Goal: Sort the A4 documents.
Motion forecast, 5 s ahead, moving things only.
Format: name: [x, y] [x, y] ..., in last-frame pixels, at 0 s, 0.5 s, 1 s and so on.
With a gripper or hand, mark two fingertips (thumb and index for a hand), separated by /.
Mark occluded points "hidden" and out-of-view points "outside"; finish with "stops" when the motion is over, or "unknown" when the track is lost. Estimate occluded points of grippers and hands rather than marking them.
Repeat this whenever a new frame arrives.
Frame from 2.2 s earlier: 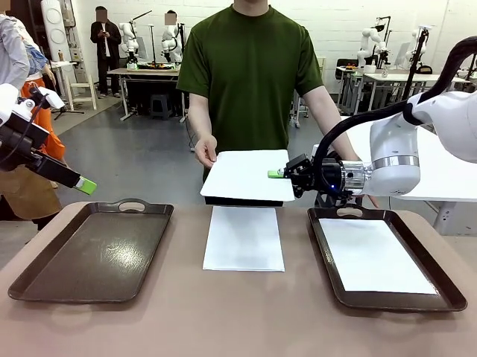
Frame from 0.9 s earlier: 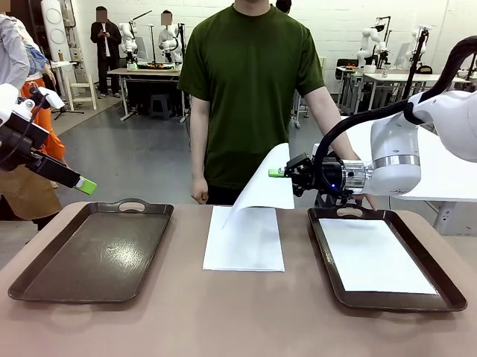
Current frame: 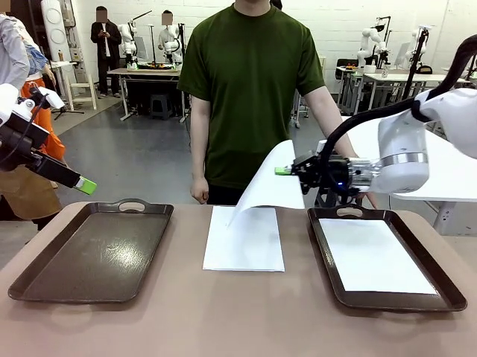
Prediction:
white A4 sheet: [265, 184] [318, 193] [335, 227] [350, 238] [362, 244] [368, 246] [370, 247] [371, 249] [371, 250] stops
hand on the right: [361, 193]/[378, 208] [362, 192]/[380, 207] [363, 191]/[381, 206] [363, 191]/[381, 206] [364, 191]/[382, 205] [364, 190]/[382, 205] [364, 190]/[382, 205] [347, 192]/[362, 204] [319, 194]/[329, 203] [291, 196]/[296, 202] [284, 195]/[286, 200]
robot's right gripper: [278, 171]/[278, 171] [354, 180]/[354, 179] [347, 209]/[347, 209] [362, 233]/[362, 232] [374, 242]/[374, 241] [383, 244]/[382, 243] [389, 244]/[382, 237] [409, 245]/[392, 237] [414, 243]/[396, 235] stops

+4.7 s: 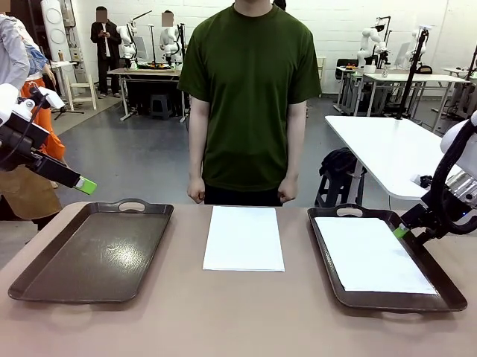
white A4 sheet: [244, 238] [244, 238] [244, 238] [244, 238] [244, 238] [241, 238] [236, 217] [231, 190] [229, 176] [230, 166] [233, 165]
hand on the left: [202, 198]/[198, 202] [207, 199]/[204, 203] [206, 199]/[203, 203] [209, 190]/[208, 195] [223, 205]/[206, 210] [224, 210]/[206, 213] [217, 196]/[203, 198] [210, 175]/[200, 180] [208, 165]/[199, 170] [208, 159]/[200, 164] [197, 164]/[187, 171]
hand on the right: [279, 196]/[282, 202] [286, 195]/[288, 199] [287, 197]/[290, 202] [279, 190]/[282, 196] [272, 198]/[283, 212] [264, 198]/[277, 216] [262, 188]/[271, 204] [261, 175]/[267, 187] [259, 166]/[265, 174] [259, 160]/[265, 166] [263, 160]/[270, 165]
robot's right gripper: [415, 243]/[396, 235] [415, 243]/[396, 235] [420, 218]/[404, 215] [421, 171]/[412, 178] [426, 177]/[424, 180] [430, 166]/[429, 170] stops

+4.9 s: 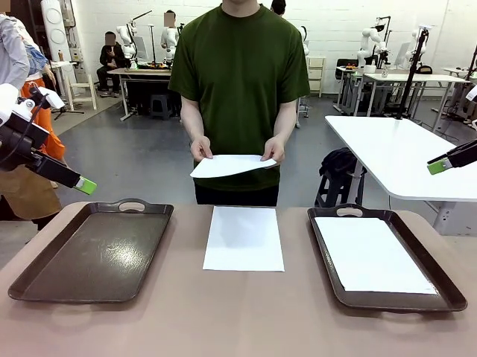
white A4 sheet: [232, 164] [238, 168] [243, 167] [252, 168] [254, 170] [247, 173] [244, 173] stops
hand on the left: [211, 158]/[203, 163] [140, 190]/[123, 206] [139, 187]/[121, 201] [143, 185]/[125, 198] [146, 184]/[129, 197] stops
hand on the right: [262, 160]/[268, 165] [268, 160]/[274, 164] [270, 161]/[278, 164] [277, 160]/[286, 163] [279, 161]/[288, 164] [272, 163]/[283, 166] [268, 163]/[281, 167] stops
robot's left gripper: [92, 189]/[74, 178] [92, 189]/[74, 178] [92, 189]/[74, 178] [96, 192]/[77, 183] [151, 183]/[131, 195] [188, 166]/[171, 188] [211, 168]/[201, 193] [218, 162]/[213, 188] [218, 160]/[214, 186] [220, 158]/[216, 181] [223, 163]/[221, 176]

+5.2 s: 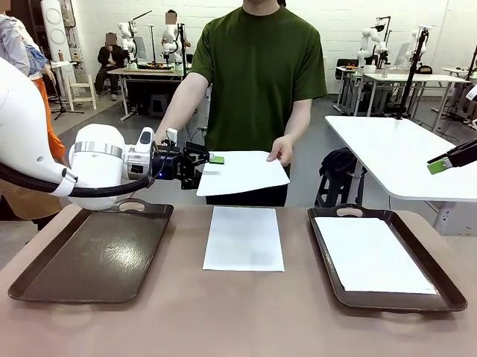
white A4 sheet: [242, 172] [243, 171] [237, 175] [227, 182] [231, 184] [227, 183] [207, 178] [166, 189] [141, 211] [131, 230] [118, 243]
hand on the right: [268, 161]/[280, 165] [268, 161]/[280, 165] [270, 170]/[281, 173] [275, 192]/[282, 194] [286, 198]/[289, 202] stops
robot's left gripper: [224, 165]/[222, 173] [224, 168]/[223, 172] [223, 171]/[223, 171] [223, 170]/[223, 171] [223, 170]/[223, 171] [223, 170]/[223, 171] [201, 160]/[201, 160] [151, 171]/[151, 171] [140, 187]/[140, 188] [123, 212]/[123, 213] [108, 229]/[108, 229]

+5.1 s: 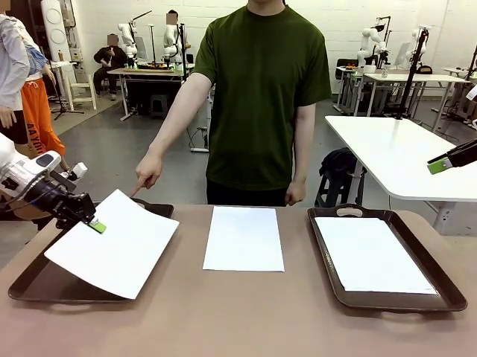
white A4 sheet: [116, 245] [104, 247] [106, 248] [108, 250] [109, 253] stops
hand on the left: [147, 184]/[130, 197] [147, 184]/[130, 196] [146, 184]/[130, 196] [142, 183]/[125, 196] [175, 176]/[170, 182] [198, 190]/[195, 193] [205, 195]/[202, 199] stops
robot's left gripper: [104, 231]/[104, 231] [90, 234]/[89, 234] [96, 235]/[93, 237] [101, 230]/[88, 238] [94, 227]/[70, 238] [94, 223]/[69, 233] [94, 224]/[69, 234] [94, 224]/[69, 234] [94, 224]/[69, 234] [96, 222]/[71, 231] [124, 153]/[104, 153]

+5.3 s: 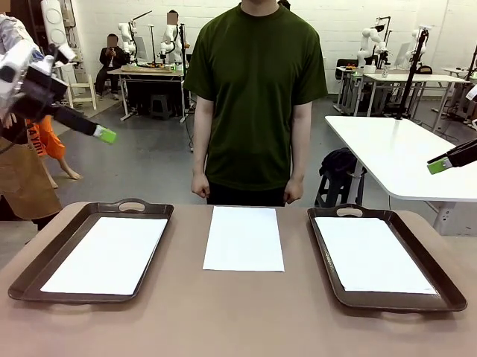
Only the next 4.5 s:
white A4 sheet: [244, 239] [244, 239] [244, 239] [244, 239] [243, 234] [239, 208] [237, 191] [236, 177] stops
hand on the left: [208, 194]/[204, 198] [208, 194]/[204, 198] [207, 195]/[204, 199] [201, 194]/[197, 198] [216, 202]/[204, 212] [213, 183]/[204, 189] [212, 173]/[205, 178] [212, 165]/[206, 170] [183, 177]/[172, 186] [160, 187]/[145, 199]
hand on the right: [285, 199]/[288, 203] [285, 199]/[288, 203] [285, 200]/[288, 204] [280, 193]/[286, 205] [265, 198]/[278, 214] [262, 182]/[271, 194] [262, 175]/[272, 182] [264, 170]/[275, 173] stops
robot's left gripper: [114, 139]/[107, 134] [97, 167]/[93, 161] [98, 161]/[90, 155] stops

